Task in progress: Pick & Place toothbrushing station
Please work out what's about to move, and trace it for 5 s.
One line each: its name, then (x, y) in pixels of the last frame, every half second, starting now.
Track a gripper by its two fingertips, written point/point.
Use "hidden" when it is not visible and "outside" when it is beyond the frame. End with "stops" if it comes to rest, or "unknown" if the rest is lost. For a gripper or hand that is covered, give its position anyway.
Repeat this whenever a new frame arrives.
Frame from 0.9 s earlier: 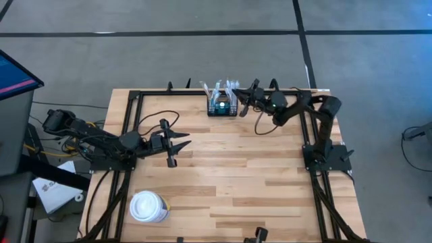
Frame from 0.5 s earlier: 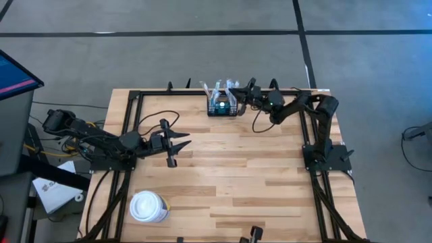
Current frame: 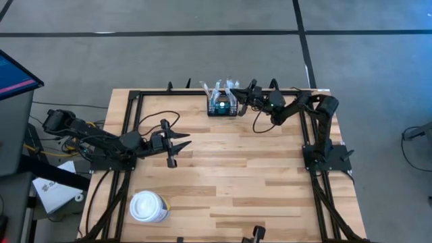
robot's right gripper: (230, 89)/(230, 89) (229, 92)/(229, 92) (232, 99)/(232, 99) (233, 101)/(233, 101) (233, 102)/(234, 99) (233, 103)/(235, 99) (238, 113)/(239, 109) (237, 126)/(238, 123) (250, 127)/(251, 125) (267, 131)/(267, 130) (272, 136)/(272, 136)

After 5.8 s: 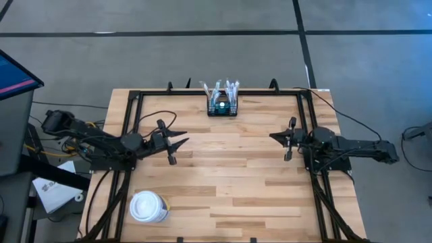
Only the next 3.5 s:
robot's left gripper: (188, 132)/(189, 137) (174, 129)/(175, 134) (169, 127)/(170, 132) (164, 132)/(164, 136) (167, 135)/(167, 139) (169, 137)/(169, 142) (165, 125)/(167, 129) (164, 123)/(166, 127)

